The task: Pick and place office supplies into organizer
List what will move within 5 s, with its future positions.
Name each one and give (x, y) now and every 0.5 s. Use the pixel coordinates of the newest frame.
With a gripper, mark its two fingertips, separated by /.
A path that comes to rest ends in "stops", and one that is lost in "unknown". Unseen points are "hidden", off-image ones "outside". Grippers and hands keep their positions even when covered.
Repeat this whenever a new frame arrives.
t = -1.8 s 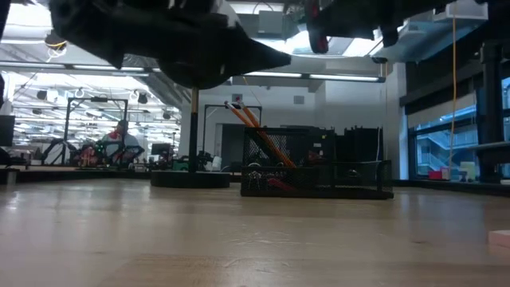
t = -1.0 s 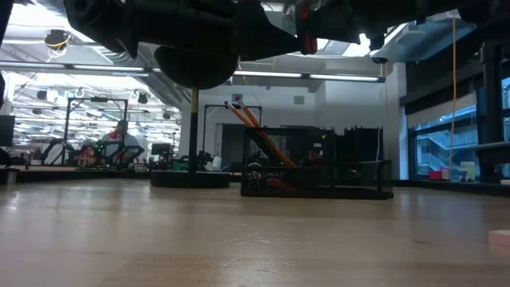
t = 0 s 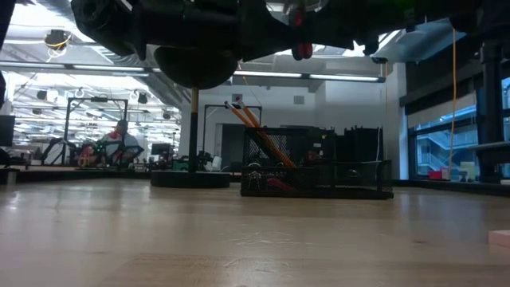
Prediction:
red-handled scissors: (300, 22) (299, 22) (299, 21) (299, 21) (297, 24) (274, 33) (260, 50) (263, 66) (269, 62) (267, 76) (268, 83)
robot's left gripper: (294, 45)/(304, 40) (294, 45)/(299, 43) (294, 44)/(296, 44) (295, 41)/(296, 41) (288, 48)/(289, 48) (250, 55)/(251, 57) (232, 78)/(231, 81) (228, 63)/(227, 66) (230, 49)/(228, 51) (232, 54)/(229, 55) (247, 56)/(245, 57)
robot's right gripper: (295, 27)/(300, 31) (295, 24)/(299, 29) (294, 22)/(298, 26) (293, 15)/(300, 25) (303, 1)/(312, 16) (315, 36)/(325, 45) (333, 81)/(339, 84) (338, 90)/(344, 91) (339, 94)/(345, 94) (338, 100)/(345, 100) (337, 103)/(345, 103)

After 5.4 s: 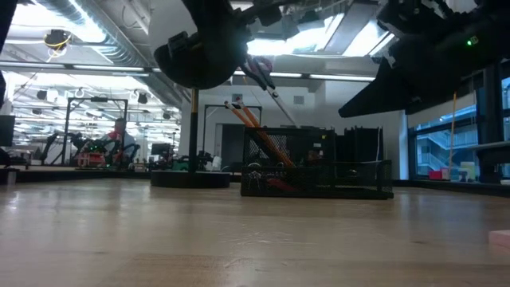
red-handled scissors: (269, 88) (274, 110) (274, 129) (270, 131) stops
pink sticky note pad: (508, 238) (508, 238) (508, 238) (508, 238) (508, 238) (508, 238) (508, 238) (508, 238) (508, 238) (501, 239) (448, 236)
robot's left gripper: (242, 61)/(239, 62) (242, 76)/(239, 77) (249, 92)/(245, 94) (253, 84)/(243, 91) (249, 51)/(244, 63) (283, 43)/(278, 35) outside outside outside outside outside
robot's right gripper: (341, 110)/(346, 109) (343, 113)/(349, 112) (347, 119)/(353, 117) (347, 120)/(353, 119) (342, 106)/(345, 110) outside/(444, 66) outside outside outside outside outside/(436, 244)

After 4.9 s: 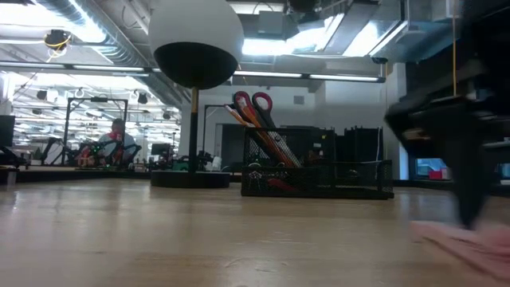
pink sticky note pad: (473, 243) (347, 209) (328, 202) (313, 197) (312, 195) (311, 193) (309, 192) (309, 179) (319, 122) (336, 100) (345, 118)
robot's left gripper: outside (320, 148)/(316, 168) (278, 190)/(267, 210) (287, 199)/(273, 217) (291, 202)/(277, 221) (300, 196)/(291, 212) (301, 197)/(298, 206) (292, 192)/(292, 193) (307, 137)/(307, 137) (337, 94)/(337, 94) (352, 117)/(352, 117)
robot's right gripper: outside/(481, 254) (382, 231)/(352, 220) (354, 223)/(332, 214) (339, 215)/(322, 208) (321, 204)/(311, 203) (314, 196)/(308, 200) (311, 193)/(308, 200) (316, 180)/(312, 192) (377, 125)/(373, 139) (414, 135)/(411, 142) (460, 157)/(456, 156)

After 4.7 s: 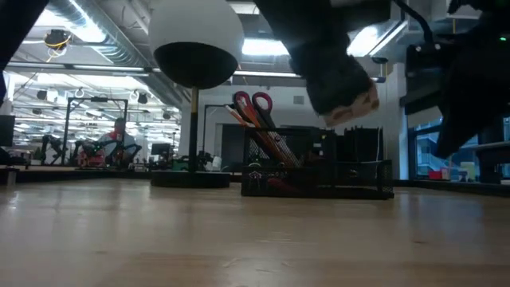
pink sticky note pad: (345, 100) (344, 129) (342, 155) (339, 170) (340, 178) (342, 183) stops
black mesh desk organizer: (316, 164) (316, 164) (308, 164) (302, 164) stops
robot's left gripper: (347, 98)/(347, 99) (344, 133)/(344, 133) (339, 159)/(340, 159) (335, 172)/(337, 176) (339, 177)/(343, 186) (341, 156)/(347, 169) (329, 100)/(332, 103) (278, 31)/(279, 29) (203, 28)/(202, 22) (160, 51)/(158, 46) (158, 74)/(158, 71)
robot's right gripper: (443, 155)/(441, 155) (468, 156)/(464, 156) (481, 151)/(475, 155) (480, 151)/(474, 154) (481, 151)/(475, 155) (487, 152)/(479, 156) (486, 146)/(472, 149) (446, 90)/(429, 99) (418, 36)/(399, 54) (402, 55)/(389, 67) (397, 66)/(394, 74)

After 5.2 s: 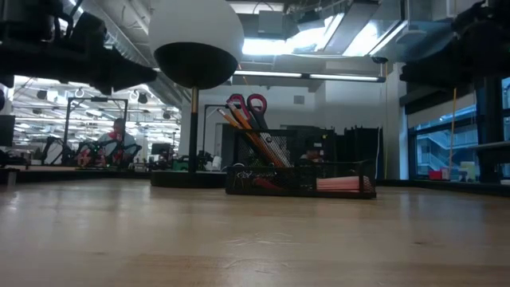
robot's left gripper: (156, 78)/(157, 76) (151, 80)/(153, 78) (143, 84)/(143, 82) stops
robot's right gripper: (404, 68)/(401, 75) (404, 68)/(402, 75) (407, 76)/(406, 82) (402, 66)/(398, 73) (396, 75)/(394, 79) (393, 70)/(390, 75) (389, 88)/(389, 90) stops

